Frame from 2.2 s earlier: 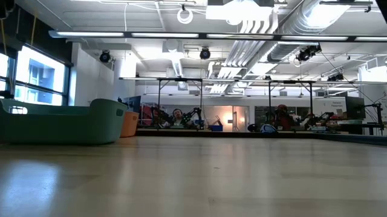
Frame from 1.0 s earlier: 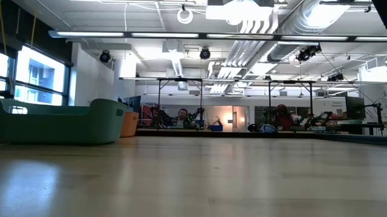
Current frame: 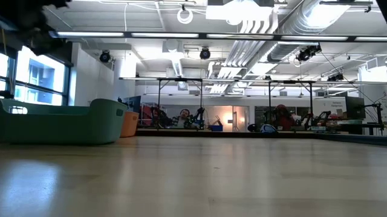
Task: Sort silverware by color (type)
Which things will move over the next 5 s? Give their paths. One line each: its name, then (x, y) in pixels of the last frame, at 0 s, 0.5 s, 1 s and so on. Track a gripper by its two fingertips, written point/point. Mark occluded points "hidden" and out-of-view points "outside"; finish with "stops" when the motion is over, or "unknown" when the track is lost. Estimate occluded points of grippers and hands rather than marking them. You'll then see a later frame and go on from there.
metal fork: hidden hidden hidden hidden hidden hidden hidden hidden hidden (316, 123) (219, 78)
robot's left gripper: (12, 24)/(12, 24) (86, 29)/(86, 29) (112, 31)/(112, 31) (125, 44)/(125, 44) (134, 50)/(134, 50) (137, 51)/(137, 51) (140, 54)/(140, 54) (142, 57)/(142, 57) (143, 58)/(143, 58) (146, 54)/(146, 54) (146, 48)/(146, 47)
robot's right gripper: outside outside outside (218, 15)/(218, 15) (361, 67)/(361, 67) outside outside outside outside (294, 124)/(294, 124) (210, 68)/(210, 68)

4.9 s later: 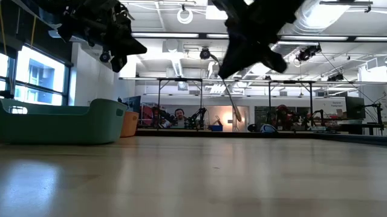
metal fork: (228, 89) (184, 32) (176, 16) (178, 14) (178, 15) (169, 24) (141, 46) (125, 52) (113, 71) (104, 88) (95, 104)
robot's left gripper: (147, 51)/(147, 51) (151, 32)/(148, 24) (168, 20)/(163, 5) (182, 21)/(178, 6) (184, 22)/(182, 13) (180, 29)/(180, 29) (144, 57)/(144, 56) (131, 58)/(131, 58) (120, 80)/(120, 80) (107, 102)/(107, 102) (106, 103)/(107, 101)
robot's right gripper: (221, 78)/(221, 78) (179, 17)/(179, 17) outside (175, 1)/(175, 1) (175, 1)/(175, 1) (174, 1)/(174, 1) (181, 15)/(181, 15) (180, 13)/(180, 13) (178, 4)/(178, 4) (180, 2)/(180, 2) (182, 7)/(182, 7)

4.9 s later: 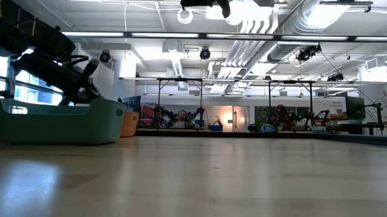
metal fork: (96, 101) (108, 76) (109, 81) (88, 101) hidden hidden hidden hidden hidden hidden hidden
robot's left gripper: (106, 103)/(107, 102) (117, 81)/(117, 81) (119, 70)/(119, 70) (104, 100)/(104, 100) (99, 112)/(99, 112) (102, 109)/(105, 105) (116, 89)/(117, 86) (114, 95)/(115, 94) (110, 106)/(114, 99) (115, 96)/(119, 87) (112, 90)/(115, 80)
robot's right gripper: (181, 3)/(181, 3) (185, 10)/(185, 10) outside outside outside outside outside stops

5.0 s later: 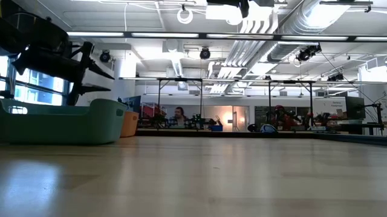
robot's left gripper: (112, 90)/(115, 80) (117, 74)/(118, 65) (125, 68)/(126, 62) (128, 62)/(128, 60) (128, 62)/(128, 61) (127, 39)/(127, 39) (123, 40)/(123, 40) (121, 29)/(121, 29) (118, 23)/(118, 23) (117, 21)/(117, 21) (108, 10)/(108, 10)
robot's right gripper: outside (207, 2)/(207, 2) (207, 4)/(207, 4) (208, 6)/(208, 6) (212, 12)/(212, 12) outside (254, 8)/(254, 8) (282, 20)/(282, 20) (301, 31)/(301, 31) (296, 44)/(296, 44) (295, 63)/(295, 63)

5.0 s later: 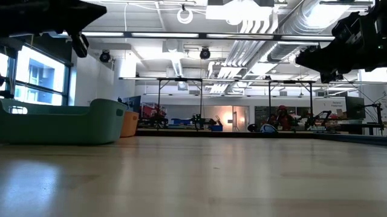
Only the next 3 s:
robot's left gripper: (108, 10)/(108, 10) (101, 21)/(101, 21) (103, 42)/(103, 42) (103, 47)/(103, 47) stops

